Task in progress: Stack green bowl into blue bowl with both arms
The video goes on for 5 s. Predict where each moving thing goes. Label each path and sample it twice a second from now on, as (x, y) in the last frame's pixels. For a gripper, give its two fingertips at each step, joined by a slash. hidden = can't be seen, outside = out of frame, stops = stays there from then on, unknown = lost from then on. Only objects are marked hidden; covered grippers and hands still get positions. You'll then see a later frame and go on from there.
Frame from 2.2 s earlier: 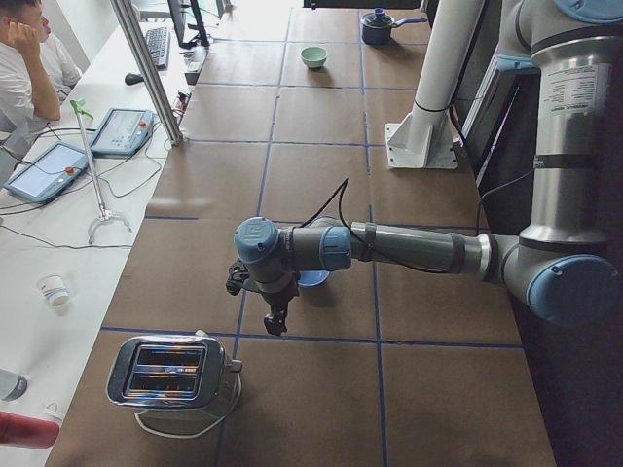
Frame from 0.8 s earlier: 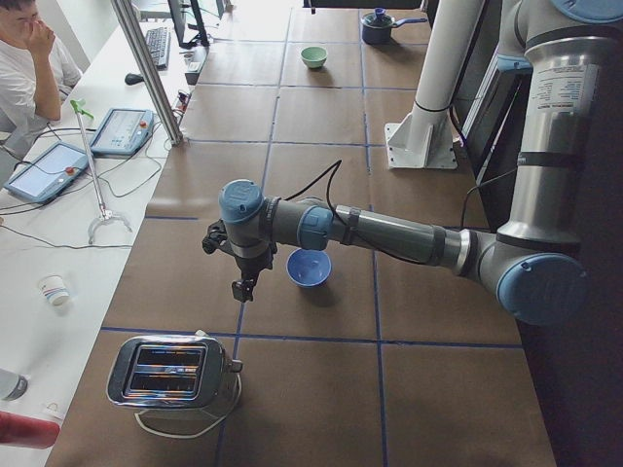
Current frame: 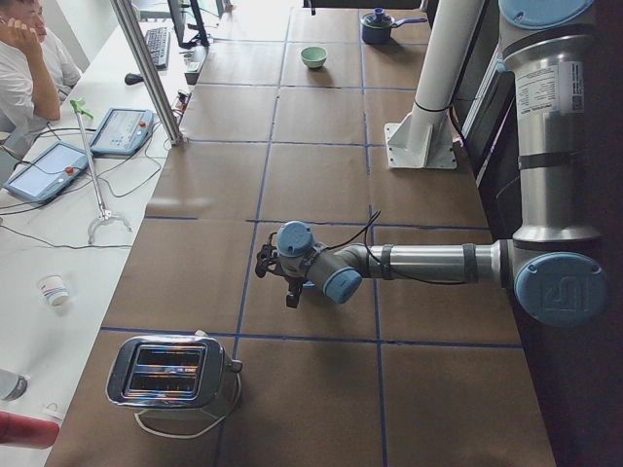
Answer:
blue bowl: (309, 269) (301, 251) (292, 233) (288, 212) (299, 179) (309, 145) (313, 136) stops
robot's left gripper: (295, 300)/(302, 273) (301, 299)/(305, 274) (301, 280)/(301, 277) (282, 221)/(282, 219) (302, 160)/(302, 159) (310, 149)/(310, 148) (304, 147)/(305, 139) (273, 178)/(284, 161) (241, 274)/(258, 247) (264, 326)/(278, 293) (264, 326)/(278, 293)
robot's right gripper: (313, 18)/(311, 11) (313, 18)/(311, 12) (314, 18)/(312, 12) (314, 18)/(312, 12) (314, 19)/(312, 12) (314, 19)/(312, 13) (312, 19)/(310, 12) (309, 19)/(307, 12) (309, 23)/(309, 17) (314, 29)/(315, 23) (313, 49)/(314, 44)

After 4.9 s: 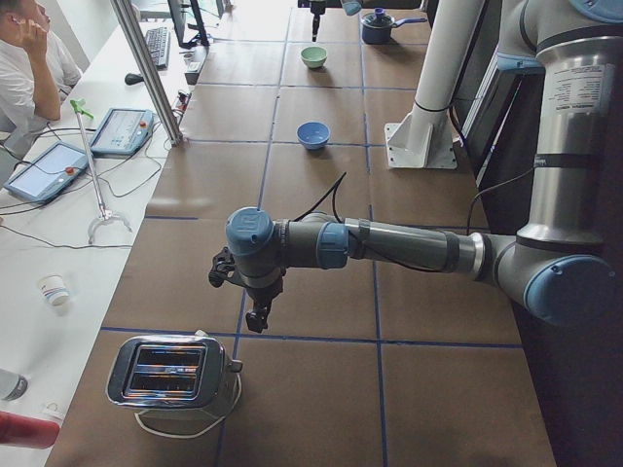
green bowl: (313, 57) (313, 57) (312, 62) (307, 77) (302, 91) (304, 113) (309, 126) (312, 132) stops
robot's left gripper: (265, 327)/(278, 293) (264, 326)/(278, 292) (263, 323)/(277, 290) (261, 322)/(275, 289) (261, 321)/(274, 287) (260, 320)/(273, 287) (262, 321)/(275, 288) (263, 323)/(276, 289) (264, 325)/(276, 291) (271, 337)/(283, 303) (279, 342)/(289, 307)
robot's right gripper: (313, 44)/(314, 38) (313, 53)/(314, 49) (312, 53)/(312, 52) (301, 53)/(302, 53) (297, 69)/(298, 69) (307, 104)/(307, 104) (313, 118)/(313, 118) (314, 121)/(316, 119) (293, 102)/(300, 93) (281, 59)/(282, 49) (301, 23)/(298, 15)

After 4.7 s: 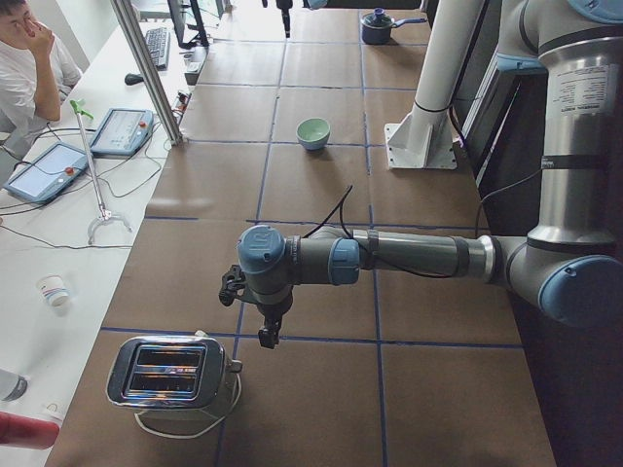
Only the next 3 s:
robot's right gripper: (286, 40)/(285, 31) (311, 18)/(309, 10) (320, 17)/(318, 10) (322, 18)/(320, 10) stops

